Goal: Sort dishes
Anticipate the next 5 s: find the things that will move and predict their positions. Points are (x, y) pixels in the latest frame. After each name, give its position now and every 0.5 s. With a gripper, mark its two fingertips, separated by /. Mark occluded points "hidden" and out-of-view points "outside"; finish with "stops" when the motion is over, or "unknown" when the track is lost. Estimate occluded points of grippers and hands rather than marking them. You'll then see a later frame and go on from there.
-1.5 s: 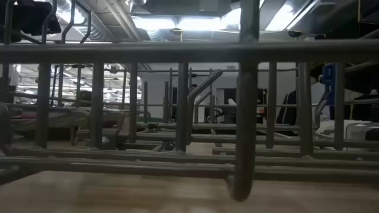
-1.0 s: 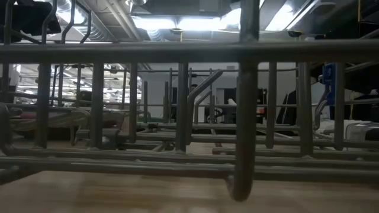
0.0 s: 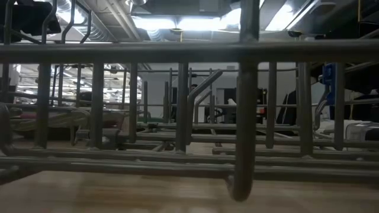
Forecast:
robot's left gripper: (51, 12)/(34, 12) (50, 12)/(34, 12) (67, 5)/outside (84, 20)/(81, 10) (85, 19)/(81, 8) (85, 20)/(82, 9) (84, 17)/(83, 10) (56, 81)/(48, 77) (49, 108)/(41, 108) (51, 117)/(44, 118) (48, 119)/(48, 119)
robot's right gripper: (319, 77)/(306, 71) (319, 77)/(306, 71) (319, 77)/(306, 71) (313, 78)/(302, 71) (305, 42)/(296, 39) outside outside/(302, 2) outside/(302, 3) outside/(301, 4) (310, 0)/(301, 4) (309, 3)/(301, 7)

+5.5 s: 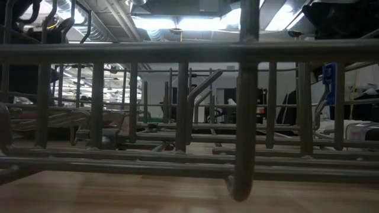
beige plate: (63, 115) (69, 97) (87, 59) (117, 36) (147, 14) (168, 0) (175, 0) (169, 7) (165, 22) (172, 32) (179, 41)
robot's left gripper: (55, 110)/(55, 110) (73, 74)/(73, 74) (89, 28)/(89, 28) outside outside outside outside outside outside outside outside

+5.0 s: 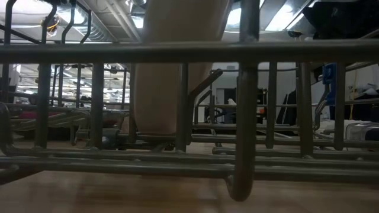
pink plate: (58, 118) (58, 118) (58, 118) (58, 118) (58, 118) (58, 118) (58, 118) (58, 118) (58, 118) (65, 108) (94, 64)
robot's left gripper: outside outside outside outside (43, 89)/(42, 87) (39, 107)/(33, 111) (45, 112)/(38, 117) (50, 116)/(44, 120) (50, 119)/(49, 119) (63, 104)/(63, 104) (96, 48)/(96, 48)
robot's right gripper: (312, 3)/(301, 9) (312, 2)/(302, 8) (311, 10)/(300, 15) (311, 29)/(299, 34) (312, 43)/(300, 47) (308, 51)/(297, 54) stops

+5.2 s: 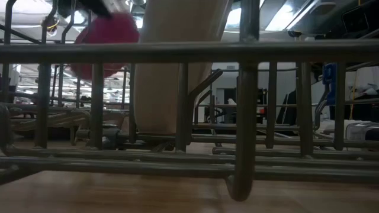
pink plate: (105, 46) hidden hidden hidden (285, 0) (275, 4) (286, 15) (303, 9) (299, 24) (296, 39) (302, 43)
robot's left gripper: (111, 17)/(111, 17) outside outside outside outside outside outside outside outside outside outside

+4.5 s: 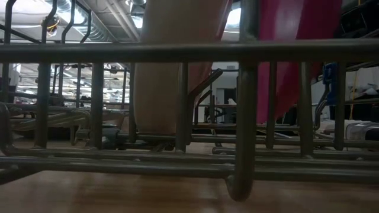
pink plate: (296, 40) (303, 43) (308, 46) stops
robot's left gripper: outside outside outside outside outside (65, 58)/(67, 58) (47, 98)/(45, 99) (43, 108)/(40, 110) (40, 118)/(37, 121) (48, 124)/(45, 127) (62, 125)/(62, 125)
robot's right gripper: (308, 51)/(298, 55) (308, 50)/(298, 55) (308, 50)/(298, 55) (309, 51)/(298, 56) (315, 71)/(303, 74) (315, 71)/(303, 75) (315, 71)/(303, 75) (315, 73)/(304, 77) stops

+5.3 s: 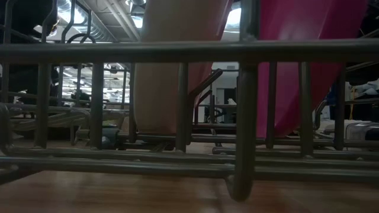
beige plate: (179, 41) (179, 41) (179, 41) (179, 41) (179, 41) (179, 41) (179, 41) (179, 41) (176, 41) (164, 38) (164, 38)
pink plate: (308, 46) (308, 46) (308, 46) (308, 46) (308, 46) (308, 46) (308, 46) (308, 46) (306, 45) (296, 41) (296, 41)
translucent green dish: (66, 121) (70, 118) (86, 95) (90, 78) (113, 25) hidden (151, 0) (151, 0) hidden hidden hidden
gray wire dish rack: (189, 104) (189, 104) (189, 104) (189, 104) (189, 104) (189, 104) (189, 104) (189, 104) (186, 103) (172, 101) (172, 101)
robot's left gripper: (66, 124)/(66, 124) (78, 109)/(78, 109) (92, 79)/(92, 79) (99, 55)/(99, 55) outside outside outside outside outside outside outside

